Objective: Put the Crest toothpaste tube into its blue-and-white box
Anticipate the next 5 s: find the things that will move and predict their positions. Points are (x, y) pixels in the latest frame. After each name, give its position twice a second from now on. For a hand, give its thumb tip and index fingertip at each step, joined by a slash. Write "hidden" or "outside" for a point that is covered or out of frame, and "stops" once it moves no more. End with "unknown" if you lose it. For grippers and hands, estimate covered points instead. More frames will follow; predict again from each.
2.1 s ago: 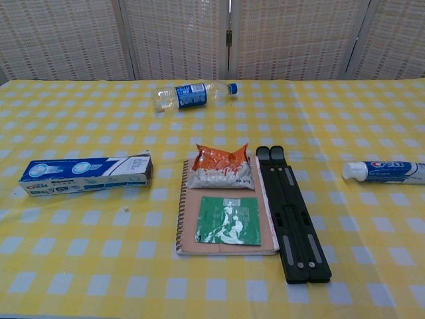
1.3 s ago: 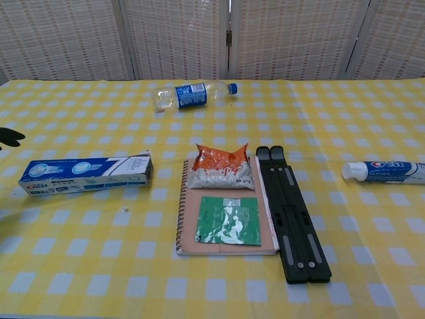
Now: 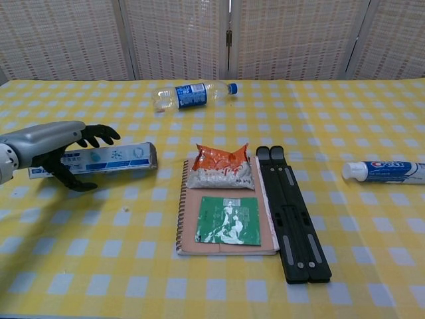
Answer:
blue-and-white Crest toothpaste box: (93, 161) (91, 176) (89, 176) (85, 174) (85, 166) (104, 153) (115, 144) (110, 141) (106, 142) (101, 140) (97, 138)
Crest toothpaste tube: (390, 172) (390, 172) (390, 172) (390, 172) (390, 172) (390, 172) (390, 172) (390, 172) (390, 172) (390, 171) (392, 155)
left robot hand: (97, 186)/(120, 138) (97, 186)/(119, 139) (94, 189)/(114, 149) (91, 188)/(107, 154) (92, 181)/(105, 143) (107, 174)/(119, 121) (115, 168)/(128, 110) (110, 163)/(123, 108) (107, 163)/(119, 108) (103, 161)/(115, 107) (101, 159)/(111, 104)
right robot hand: outside outside outside outside outside outside (417, 137)/(392, 102) (402, 163)/(378, 139) (394, 175)/(375, 157) (381, 176)/(368, 162) (384, 156)/(375, 137)

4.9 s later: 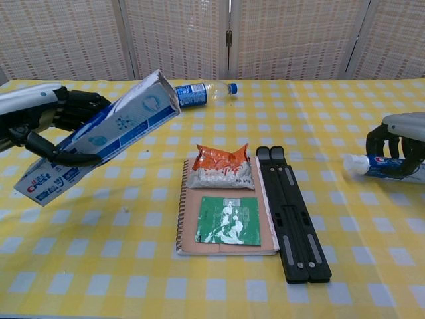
blue-and-white Crest toothpaste box: (99, 138) (92, 135) (89, 136) (117, 122) (144, 106) (155, 112) (159, 111) (164, 105) (167, 90) (165, 73) (160, 62)
Crest toothpaste tube: (390, 168) (396, 102) (362, 41) (271, 1) hidden (208, 1) (208, 1) (219, 1) hidden hidden hidden
left robot hand: (102, 159)/(113, 105) (96, 155)/(105, 102) (95, 155)/(99, 104) (123, 144)/(117, 90) (148, 134)/(135, 76) (159, 140)/(149, 81) (163, 138)/(154, 83) (167, 131)/(158, 78) (170, 117)/(158, 64) (171, 101)/(153, 49) (168, 89)/(148, 41)
right robot hand: (381, 171)/(369, 157) (399, 94)/(400, 56) (402, 29)/(405, 0) outside outside outside outside outside outside outside outside

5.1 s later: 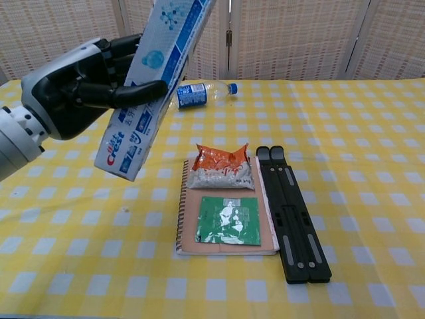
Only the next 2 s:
blue-and-white Crest toothpaste box: (159, 60) (150, 91) (121, 175) (108, 202) (110, 201)
left robot hand: (167, 87)/(147, 39) (153, 118)/(141, 60) (118, 197)/(136, 146) (101, 219)/(136, 172) (98, 213)/(143, 157)

